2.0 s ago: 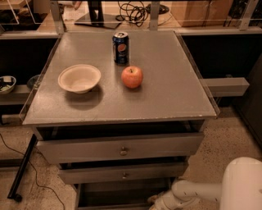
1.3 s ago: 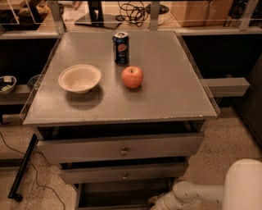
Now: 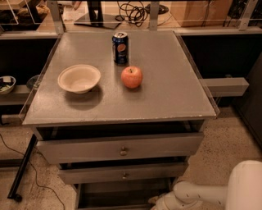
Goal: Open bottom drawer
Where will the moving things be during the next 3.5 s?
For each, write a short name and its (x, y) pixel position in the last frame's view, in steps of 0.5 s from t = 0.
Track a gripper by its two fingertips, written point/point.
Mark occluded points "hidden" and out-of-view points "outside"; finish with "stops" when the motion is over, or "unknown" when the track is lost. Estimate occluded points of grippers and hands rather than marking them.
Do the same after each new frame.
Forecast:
white robot gripper: (149, 208)/(148, 202) (150, 208)/(148, 202) (150, 208)/(149, 202) (151, 208)/(149, 204) (151, 208)/(147, 208) stops

